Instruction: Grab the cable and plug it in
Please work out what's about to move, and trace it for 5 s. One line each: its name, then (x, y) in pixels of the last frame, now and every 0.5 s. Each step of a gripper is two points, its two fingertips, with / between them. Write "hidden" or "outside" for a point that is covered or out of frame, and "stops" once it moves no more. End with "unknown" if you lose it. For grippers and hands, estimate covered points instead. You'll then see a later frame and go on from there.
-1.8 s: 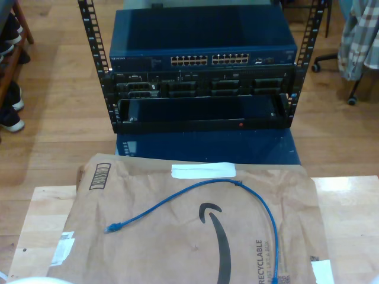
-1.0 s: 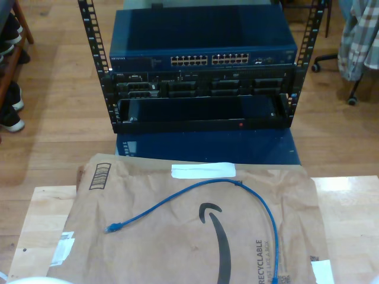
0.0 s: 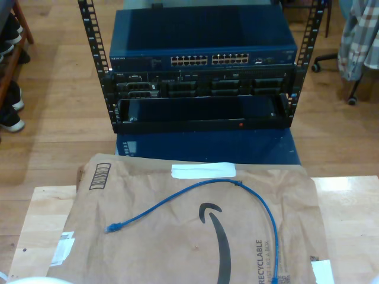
robot's left gripper: outside outside outside outside outside outside/(9, 268) (47, 273)/(56, 238) (63, 269)/(70, 236) (72, 264)/(77, 232) (71, 260)/(76, 229) (71, 259)/(76, 227)
robot's right gripper: outside outside outside outside outside outside (253, 203)/(261, 238) (173, 198)/(183, 228) (142, 199)/(154, 228) (145, 202)/(154, 227) (147, 213)/(151, 223)

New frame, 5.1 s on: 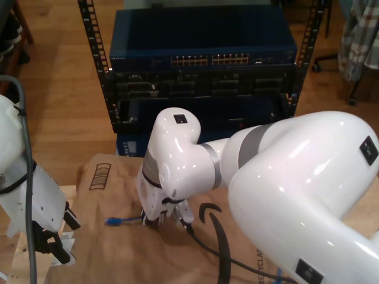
blue ethernet cable: (206, 216) (248, 207) (248, 212) (243, 205) (240, 202) (238, 201) (236, 200) (236, 201) (230, 202) (222, 201) (216, 186)
robot's left gripper: (71, 259)/(76, 227) (101, 216)/(102, 188) (128, 184)/(132, 156) (136, 174)/(143, 149) (134, 160)/(141, 142) (138, 161)/(144, 148) (142, 158)/(146, 149) (144, 158)/(146, 152) (145, 156)/(146, 153) (144, 162)/(146, 161) (124, 144)/(126, 144)
robot's right gripper: (148, 216)/(150, 221) (188, 193)/(189, 196) (207, 195)/(208, 198) (207, 182)/(207, 185) (196, 176)/(196, 178) (194, 177)/(194, 180) (193, 178)/(193, 181) (192, 179)/(192, 181) (189, 173)/(190, 187) (196, 115)/(200, 153) (170, 88)/(177, 135)

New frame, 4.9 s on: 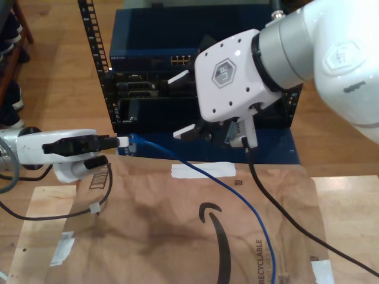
blue ethernet cable: (216, 186) (214, 186) (212, 186) (209, 186) (208, 187) (212, 188) (216, 189) (216, 187) (226, 179) (267, 184) (317, 192)
robot's left gripper: (127, 144)/(129, 144) (121, 141)/(124, 141) (116, 139)/(119, 139) (105, 143)/(109, 143) (104, 144)/(108, 144) (113, 146)/(117, 146) (114, 146)/(119, 146) (114, 146)/(118, 145) (95, 141)/(121, 139) (57, 143)/(82, 139) outside/(18, 220)
robot's right gripper: (177, 87)/(182, 133) (141, 95)/(148, 145) (145, 109)/(151, 159) (136, 115)/(144, 168) (129, 120)/(137, 168) (128, 123)/(135, 165) (129, 128)/(134, 158) (130, 132)/(133, 152) (133, 134)/(134, 141) (183, 118)/(183, 124) (257, 105)/(256, 110)

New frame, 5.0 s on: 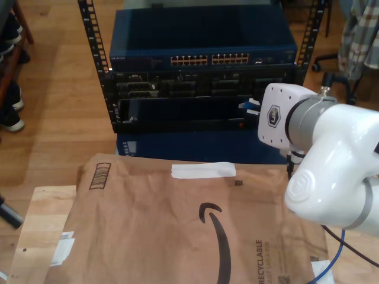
blue ethernet cable: (317, 192) (327, 190) (319, 187) (314, 182) (312, 180) (310, 178) (309, 177) (307, 182) (305, 187) (303, 189) (298, 189)
robot's left gripper: outside/(18, 220) outside outside outside outside outside stops
robot's right gripper: (257, 105)/(256, 110) (281, 92)/(280, 97) (256, 101)/(255, 106) (255, 95)/(256, 99) (250, 89)/(251, 93) (248, 89)/(249, 93) (249, 88)/(249, 92) (249, 96)/(249, 101) (238, 108)/(238, 113) (238, 108)/(238, 112) (227, 102)/(228, 107)

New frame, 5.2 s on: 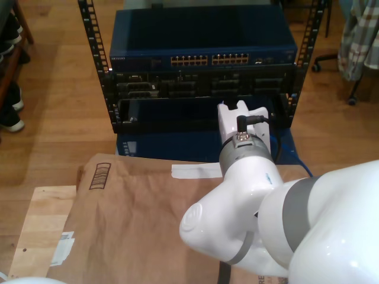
blue ethernet cable: (296, 189) (298, 191) (298, 191) (295, 188) (293, 182) (290, 173) (283, 169) (283, 159) (280, 156) (275, 159) (275, 157)
robot's right gripper: (228, 106)/(229, 111) (231, 110)/(231, 115) (231, 108)/(232, 112) (239, 98)/(239, 102) (263, 87)/(263, 91) (262, 87)/(262, 92) (257, 76)/(256, 80) (262, 66)/(262, 70) (263, 66)/(262, 70) (254, 73)/(253, 76) (257, 72)/(257, 76)

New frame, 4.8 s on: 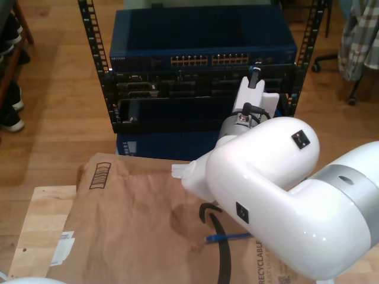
blue ethernet cable: (274, 159) (278, 155) (279, 153) stops
robot's right gripper: (256, 73)/(256, 77) (259, 69)/(258, 73) (256, 66)/(256, 69) (257, 63)/(257, 66) (254, 63)/(254, 66) stops

